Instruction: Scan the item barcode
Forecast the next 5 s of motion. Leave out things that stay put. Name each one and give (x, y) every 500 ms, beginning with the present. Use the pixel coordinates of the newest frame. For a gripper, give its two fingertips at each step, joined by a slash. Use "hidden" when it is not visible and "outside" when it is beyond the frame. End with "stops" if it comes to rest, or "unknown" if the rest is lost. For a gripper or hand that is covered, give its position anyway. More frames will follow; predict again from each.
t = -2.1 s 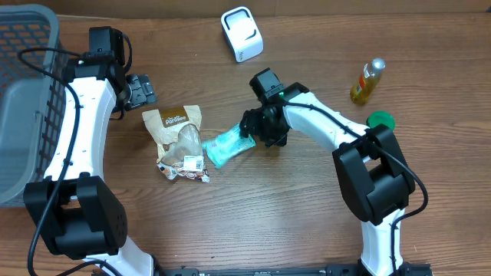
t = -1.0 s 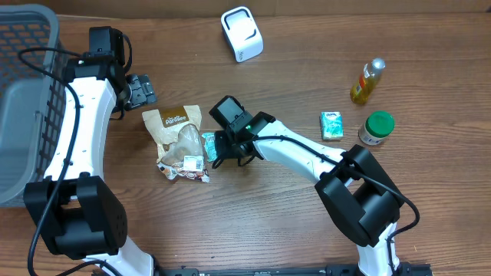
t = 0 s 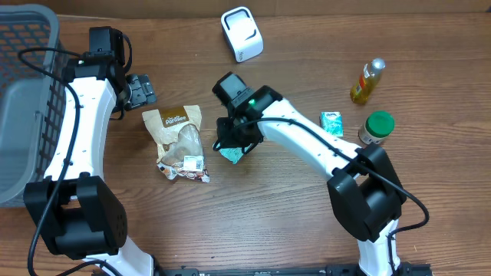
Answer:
robot's right gripper: (230, 143)/(230, 143) (237, 157)/(237, 157) (227, 136)/(227, 136) (234, 148)/(234, 148) (241, 116)/(241, 116) (237, 123)/(239, 124) (243, 126)/(251, 127) (250, 116)/(267, 118) (247, 142)/(265, 143) (219, 159)/(236, 157) (235, 161)/(235, 161)

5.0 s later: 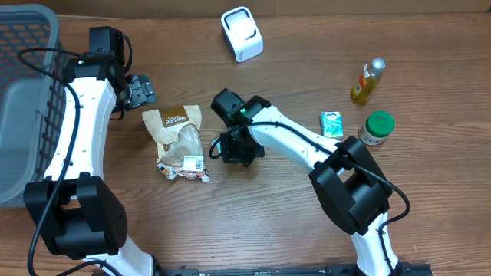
robot's right gripper: (235, 161)/(235, 161) (225, 151)/(227, 150) (241, 115)/(261, 118) (254, 125)/(270, 129) (248, 133)/(258, 136) (250, 135)/(252, 136) (249, 123)/(259, 128) (250, 127)/(259, 131) (247, 126)/(255, 130) (246, 128)/(253, 131) (249, 132)/(250, 132)

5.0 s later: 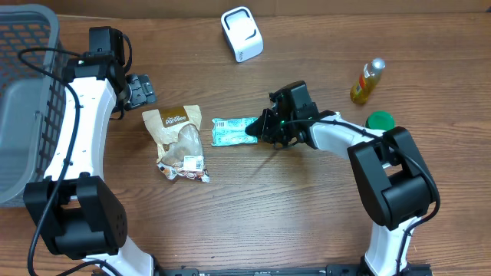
teal wipes packet: (236, 131) (252, 114) (270, 138) (275, 137) (284, 118) (272, 38) (243, 17) (245, 18) (244, 20) (243, 31) (241, 35)
robot's right gripper: (249, 132)/(250, 132) (269, 112)/(269, 112) (290, 134)/(290, 134) (293, 136)/(293, 136) (301, 123)/(301, 123) (276, 21)/(276, 20) (257, 12)/(257, 12) (256, 14)/(256, 14) (250, 21)/(250, 21) (249, 36)/(249, 36) (240, 46)/(240, 46)

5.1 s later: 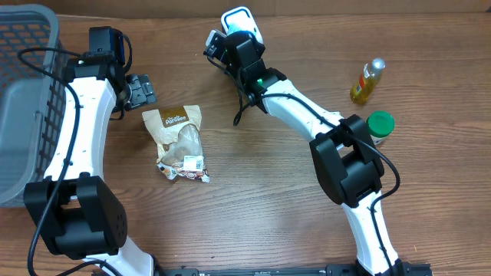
teal wipes packet: (240, 36) (265, 99) (279, 143) (278, 150) (297, 151) (317, 151) (321, 151) stops
small teal tissue pack: (331, 125) (331, 125) (331, 125) (331, 125) hidden hidden (343, 123) stops
robot's right gripper: (240, 46)/(241, 45) (270, 59)/(270, 59) (288, 132)/(293, 129) (266, 122)/(277, 122) (268, 150)/(283, 147) (292, 144)/(314, 142) (222, 123)/(252, 119) stops

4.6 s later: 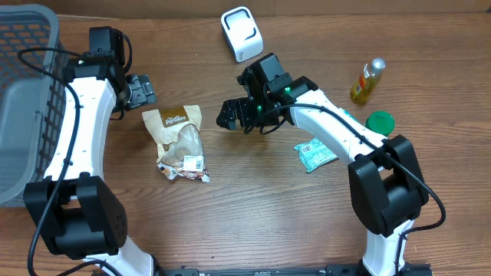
beige and brown snack bag: (177, 143) (177, 143) (177, 143) (178, 143) (182, 144) (195, 145) (209, 146) (208, 144) (207, 144) (206, 146) (204, 148)
robot's left gripper: (108, 111)/(146, 98) (108, 111)/(146, 98) (108, 111)/(146, 98) (147, 113)/(147, 113) (160, 122)/(160, 122) (226, 124)/(226, 124) (190, 107)/(193, 107) (179, 126)/(182, 126) (181, 129)/(183, 128) (180, 129)/(183, 129) (182, 133)/(184, 133)
robot's right gripper: (221, 123)/(250, 119) (221, 123)/(250, 119) (221, 123)/(250, 119) (240, 124)/(270, 124) (259, 112)/(289, 116) (266, 110)/(296, 116) (264, 116)/(294, 122) (248, 130)/(278, 132) (239, 130)/(267, 136) (210, 145)/(238, 151) (203, 139)/(230, 146)

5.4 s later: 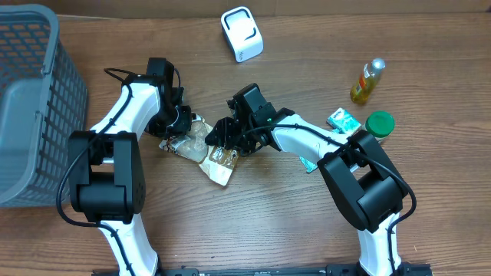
beige and brown snack bag: (203, 147) (206, 146) (237, 136) (243, 126) (242, 100) (236, 18) (236, 26) (237, 31) (238, 31) (241, 49) (253, 100)
robot's left gripper: (181, 133)/(185, 133) (176, 131)/(188, 130) (152, 81)/(181, 78) (116, 86)/(153, 78) stops
robot's right gripper: (209, 142)/(222, 145) (215, 140)/(224, 143) (244, 125)/(248, 125) (250, 119)/(253, 117) (246, 98)/(246, 98) (238, 23)/(239, 22) (244, 28)/(244, 28) (245, 40)/(246, 38) (246, 42)/(246, 42) (248, 24)/(248, 24) (255, 93)/(255, 93)

